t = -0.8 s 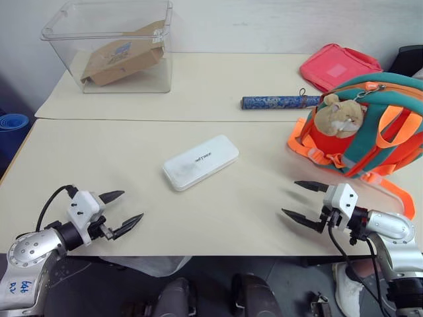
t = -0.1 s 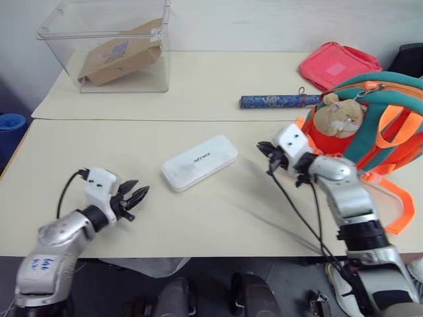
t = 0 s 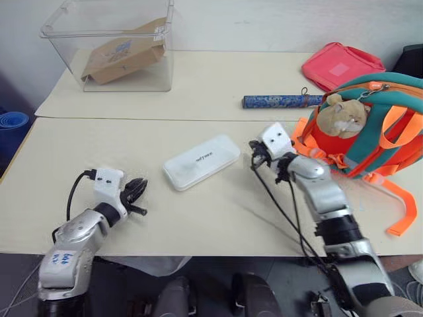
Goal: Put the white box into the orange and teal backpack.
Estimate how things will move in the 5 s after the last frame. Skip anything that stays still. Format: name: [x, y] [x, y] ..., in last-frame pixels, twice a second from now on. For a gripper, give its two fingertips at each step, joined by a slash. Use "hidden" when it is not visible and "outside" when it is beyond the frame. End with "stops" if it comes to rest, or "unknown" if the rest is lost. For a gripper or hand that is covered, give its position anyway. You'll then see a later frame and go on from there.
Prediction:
white box: [201, 162] [203, 172] [206, 182] [207, 197] [207, 202] [211, 204] [216, 206] [210, 211] [207, 210] [209, 207] [210, 200]
left gripper: [143, 178]/[147, 180] [153, 183]/[155, 186] [162, 189]/[164, 192] [154, 203]/[158, 208] [156, 206]/[157, 210] [171, 202]/[167, 207] [185, 197]/[179, 207] [176, 203]/[169, 209] [184, 202]/[178, 207] [196, 203]/[190, 207] [195, 202]/[190, 207]
right gripper: [251, 141]/[249, 144] [250, 162]/[249, 165] [249, 183]/[249, 185] [266, 206]/[266, 208] [269, 207]/[268, 209] [261, 200]/[261, 202] [256, 195]/[256, 198] [262, 202]/[262, 205] [258, 206]/[257, 208] [254, 210]/[253, 212] [327, 199]/[310, 209]

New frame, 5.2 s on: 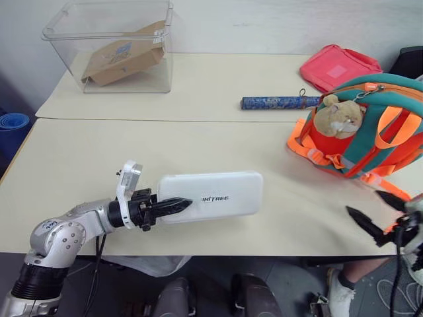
white box: [210, 197] [208, 203] [165, 181] [122, 136] [172, 136] [235, 143] hidden hidden hidden hidden hidden
orange and teal backpack: [367, 127] [364, 125] [336, 127] [280, 176] [278, 169] [290, 157] [295, 156] [288, 154] [287, 156] [280, 151] [268, 148]
tan plush keychain: [339, 118] [334, 115] [282, 108] [240, 186] [241, 186] [242, 166] [239, 160] [237, 166] [237, 166] [216, 157] [171, 159]
left gripper: [193, 201]/[189, 206] [189, 209]/[185, 213] [149, 189]/[144, 194] [106, 150]/[104, 158] [151, 151]/[147, 158] [219, 153]/[215, 149] [266, 139]/[264, 142] [204, 168]/[200, 133] [227, 190]/[223, 149] [218, 175]/[211, 145] [174, 170]/[169, 153]
right gripper: [375, 191]/[346, 206] [350, 141]/[323, 156] [284, 130]/[260, 141] [280, 218]/[270, 232] [276, 203]/[267, 215] [274, 192]/[266, 203] [268, 187]/[259, 196] [266, 184]/[257, 192] [264, 184]/[255, 192] [266, 177]/[258, 184] [275, 173]/[269, 179]

